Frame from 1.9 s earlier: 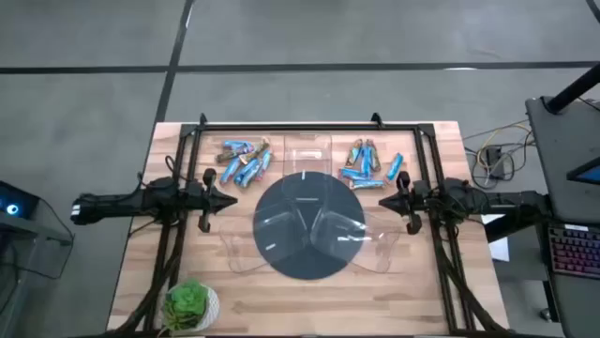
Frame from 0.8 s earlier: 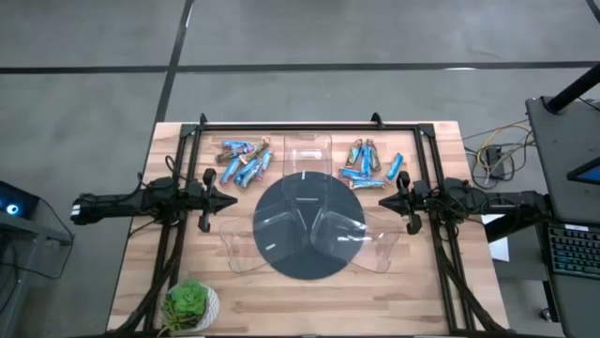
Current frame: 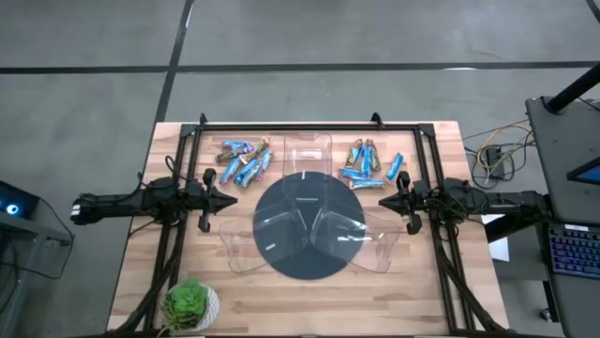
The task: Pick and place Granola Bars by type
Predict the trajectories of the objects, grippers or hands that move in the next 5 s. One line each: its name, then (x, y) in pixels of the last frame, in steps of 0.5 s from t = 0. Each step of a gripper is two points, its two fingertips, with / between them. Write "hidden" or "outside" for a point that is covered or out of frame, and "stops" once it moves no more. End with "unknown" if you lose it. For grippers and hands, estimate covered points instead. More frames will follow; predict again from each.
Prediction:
robot's left gripper: (240, 204)/(240, 204) (240, 203)/(240, 204) (240, 204)/(240, 204) (240, 204)/(240, 204) (240, 203)/(240, 203) (240, 204)/(240, 204) (239, 202)/(239, 202) (228, 190)/(228, 190) (184, 166)/(184, 166) (188, 154)/(188, 154) (222, 150)/(222, 150)
robot's right gripper: (379, 203)/(379, 203) (379, 203)/(379, 203) (379, 203)/(379, 203) (379, 203)/(379, 203) (379, 203)/(379, 203) (379, 202)/(379, 202) (379, 201)/(379, 201) (395, 185)/(395, 185) (424, 159)/(424, 159) (416, 145)/(416, 145) (393, 138)/(393, 138)

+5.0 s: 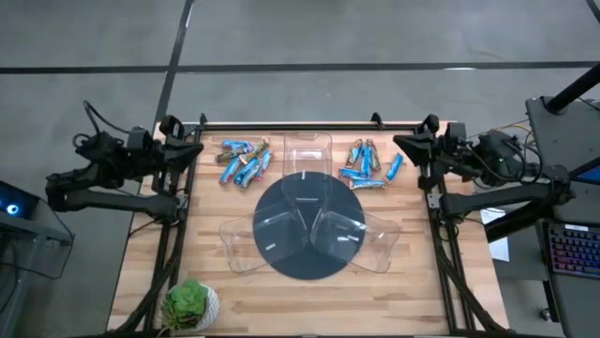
robot's left gripper: (222, 150)/(222, 150) (230, 137)/(230, 137) (235, 133)/(235, 133) (236, 124)/(236, 124) (246, 121)/(246, 121) (247, 120)/(247, 120) (249, 121)/(249, 121) (249, 121)/(249, 121) (248, 125)/(248, 125) stops
robot's right gripper: (393, 138)/(393, 138) (375, 133)/(375, 133) (359, 128)/(359, 128) (367, 116)/(367, 116) (362, 117)/(362, 117) (368, 121)/(368, 121) (362, 136)/(362, 136) (362, 141)/(362, 141) (368, 152)/(368, 152) (372, 158)/(372, 158) (370, 160)/(370, 160)

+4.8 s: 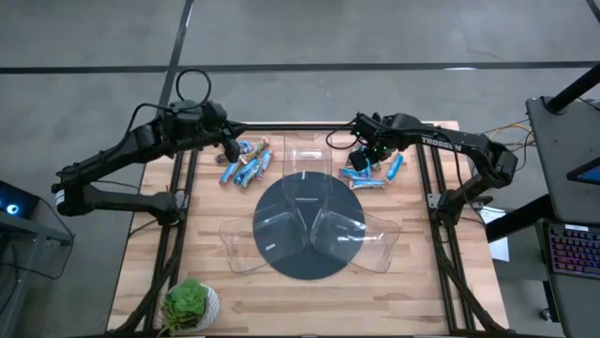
robot's right gripper: (371, 159)/(371, 159) (367, 159)/(367, 159) (365, 161)/(365, 160) (361, 162)/(362, 161) (359, 161)/(369, 158) (357, 166)/(369, 163) (357, 169)/(368, 167) (358, 169)/(367, 168) (360, 168)/(363, 167) (361, 165)/(364, 165) (361, 151)/(363, 151)

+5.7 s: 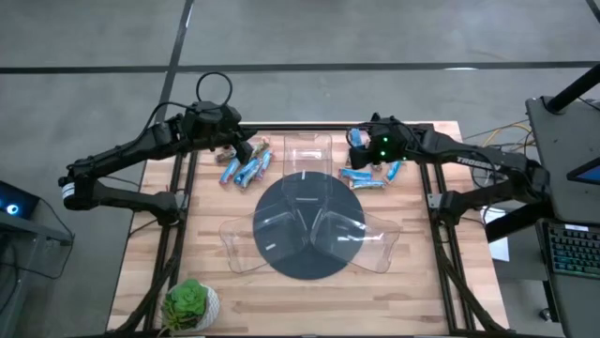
blue granola bar: (357, 146) (337, 143) (315, 144) (314, 150) (315, 158) (314, 174) stops
robot's right gripper: (350, 155)/(352, 155) (329, 152)/(331, 152) (311, 152)/(313, 152) (309, 159)/(311, 159) (313, 163)/(317, 162) (311, 164)/(319, 162) (312, 163)/(317, 161) (315, 161)/(315, 161) (325, 150)/(325, 150) (347, 146)/(347, 146) (353, 152)/(353, 152)

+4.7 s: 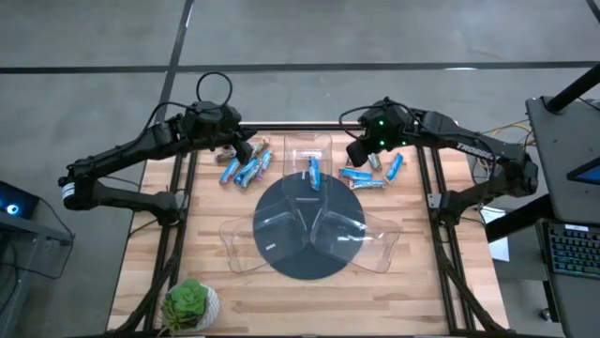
robot's left gripper: (256, 130)/(256, 130) (256, 130)/(256, 130) (256, 130)/(256, 130) (256, 130)/(256, 130) (256, 130)/(256, 130) (256, 130)/(256, 130) (256, 130)/(256, 130) (262, 129)/(262, 129) (267, 128)/(267, 128) (264, 120)/(264, 120) (263, 119)/(263, 119)
robot's right gripper: (351, 146)/(351, 146) (353, 153)/(353, 153) (361, 154)/(361, 154) (376, 157)/(376, 157) (380, 159)/(380, 159) (380, 159)/(380, 159) (378, 156)/(378, 156) (375, 154)/(375, 154) (370, 153)/(370, 153) (374, 137)/(374, 137) (377, 142)/(377, 142)

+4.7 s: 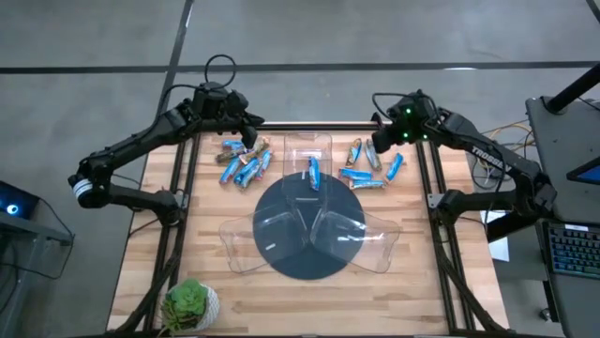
robot's right gripper: (375, 136)/(375, 136) (380, 147)/(380, 147) (382, 154)/(382, 154) (380, 152)/(380, 152) (372, 152)/(372, 152) (368, 141)/(368, 141) (371, 144)/(371, 144) stops

